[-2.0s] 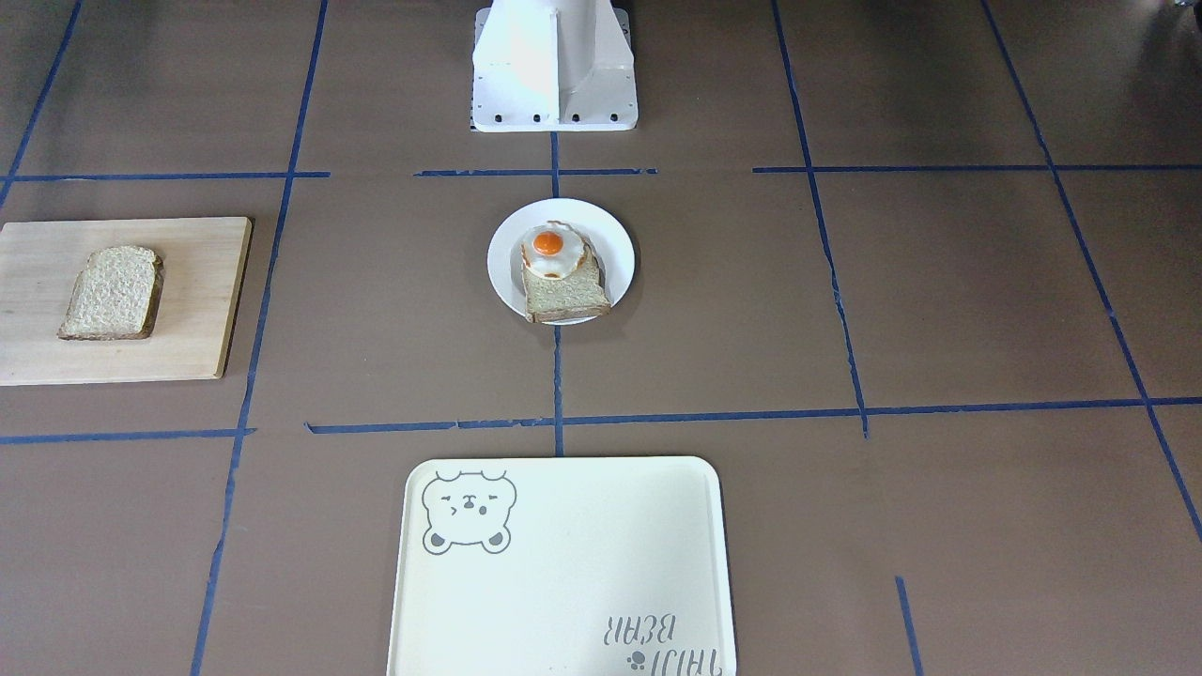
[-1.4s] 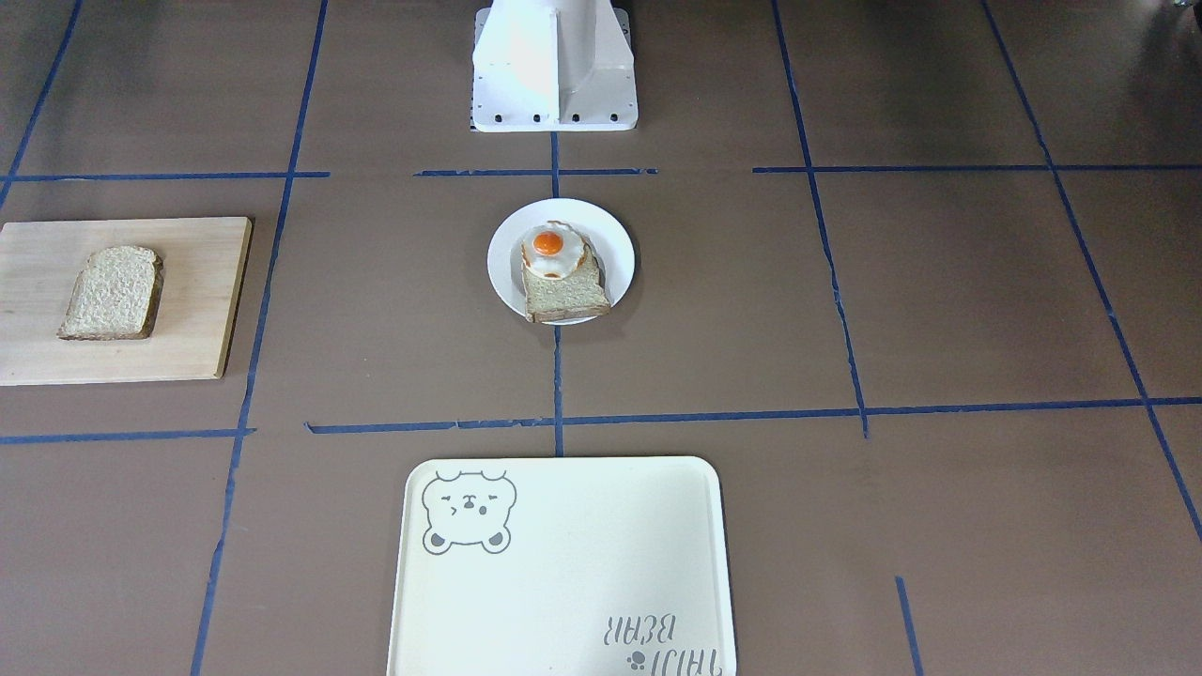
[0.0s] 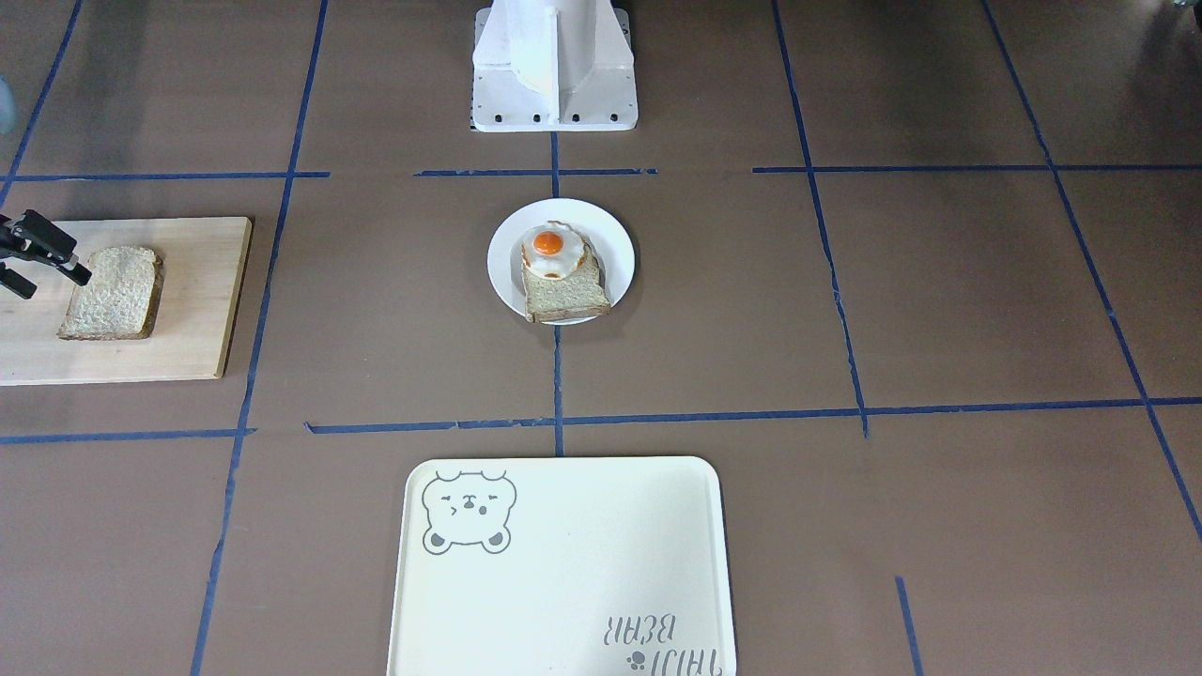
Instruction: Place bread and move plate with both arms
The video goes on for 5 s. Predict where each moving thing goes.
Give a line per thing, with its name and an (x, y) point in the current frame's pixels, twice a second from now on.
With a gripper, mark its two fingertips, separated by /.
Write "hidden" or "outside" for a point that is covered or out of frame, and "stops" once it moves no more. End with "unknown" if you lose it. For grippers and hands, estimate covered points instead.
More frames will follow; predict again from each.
plain bread slice: (113, 293) (119, 293) (126, 293) (138, 292) (156, 289) (222, 292) (349, 301) (529, 273) (564, 259) stops
robot's right gripper: (96, 284)/(45, 297) (117, 285)/(68, 297) (115, 289)/(82, 297) (105, 293)/(100, 294) (113, 278)/(110, 279) (176, 285)/(175, 285) (340, 285)/(338, 286) (503, 257)/(502, 258) (536, 243)/(534, 244) (544, 241)/(541, 243) (533, 249)/(501, 264)

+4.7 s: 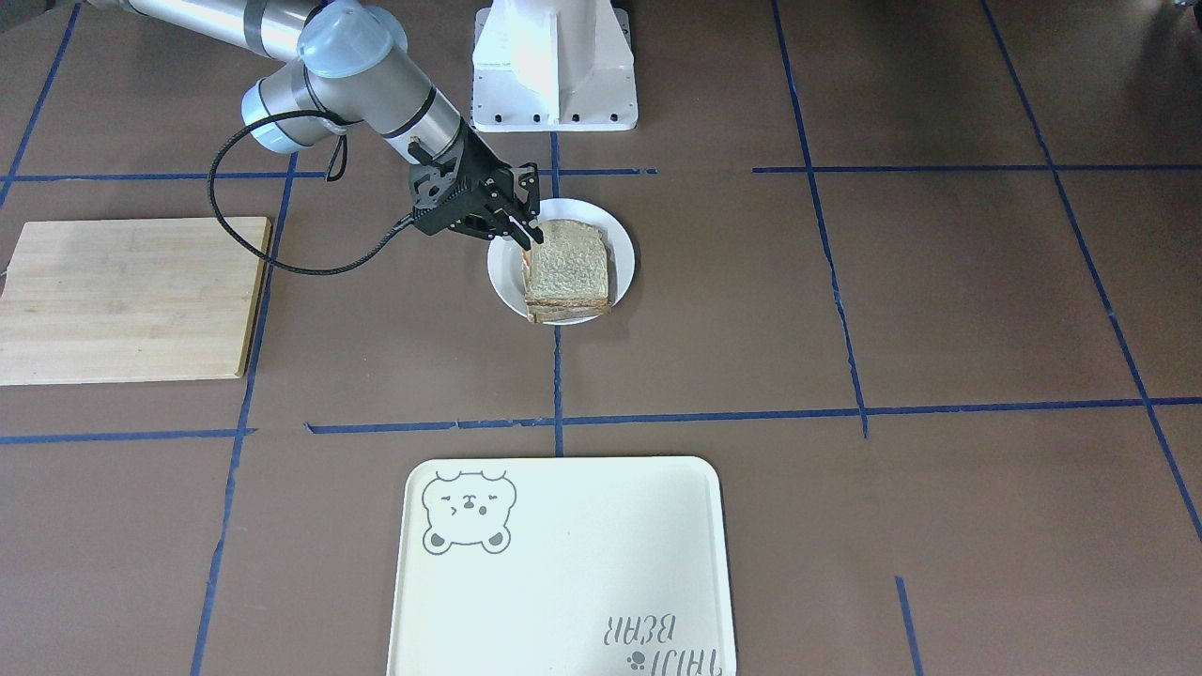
robot's left gripper: outside outside outside outside outside/(1144, 279) (992, 298)/(936, 278) (772, 274)/(728, 258) (655, 247)/(617, 232) (632, 254)/(610, 246) (627, 264)/(610, 258) (615, 264)/(609, 262)
robot's right gripper: (544, 241)/(533, 247) (507, 262)/(458, 281) (338, 312)/(264, 331) (66, 270)/outside outside outside stops

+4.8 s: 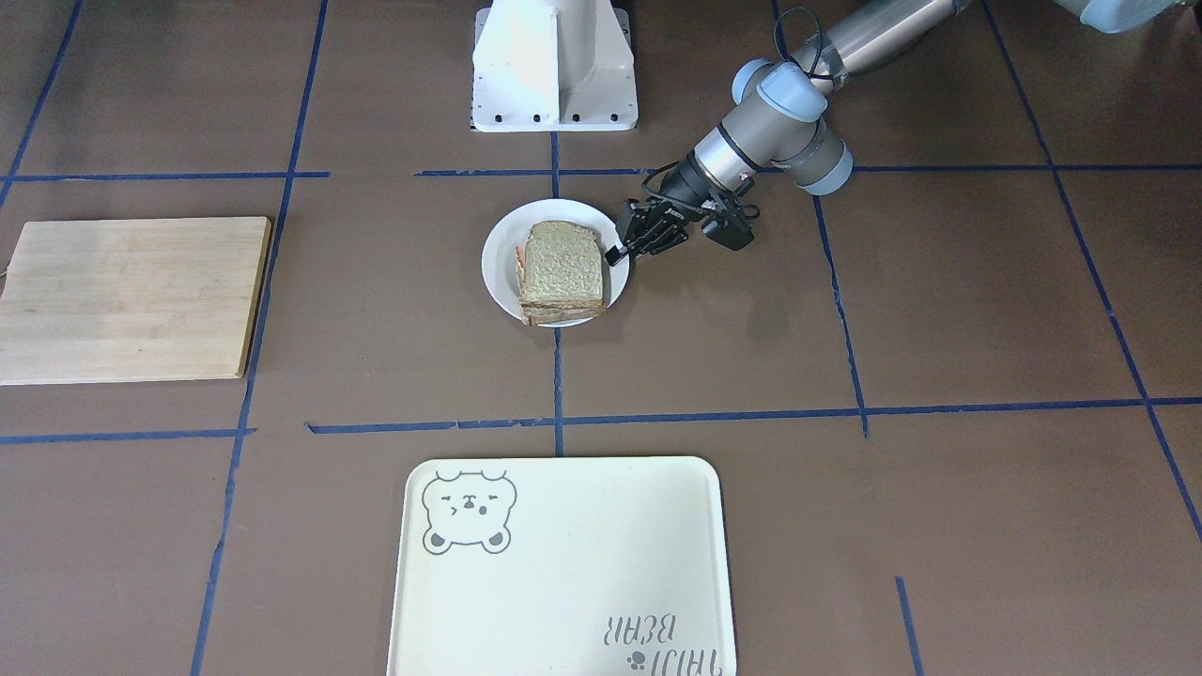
plain bread slice: (562, 265) (560, 323) (559, 380) (558, 438) (567, 518) (575, 586) (578, 584) stops
round white plate: (556, 263) (550, 315) (545, 366) (540, 418) (551, 495) (562, 561) stops
bread slice with fried egg: (558, 276) (555, 334) (552, 392) (549, 449) (560, 528) (571, 595) stops
robot's left gripper: (618, 265)/(609, 262) (608, 255)/(606, 254) (600, 273)/(599, 272) (605, 422)/(604, 423) (616, 516)/(614, 517) (623, 514)/(611, 524) (670, 491)/(631, 508) (793, 420)/(732, 425) (1010, 305)/(924, 293) outside/(1147, 193) outside

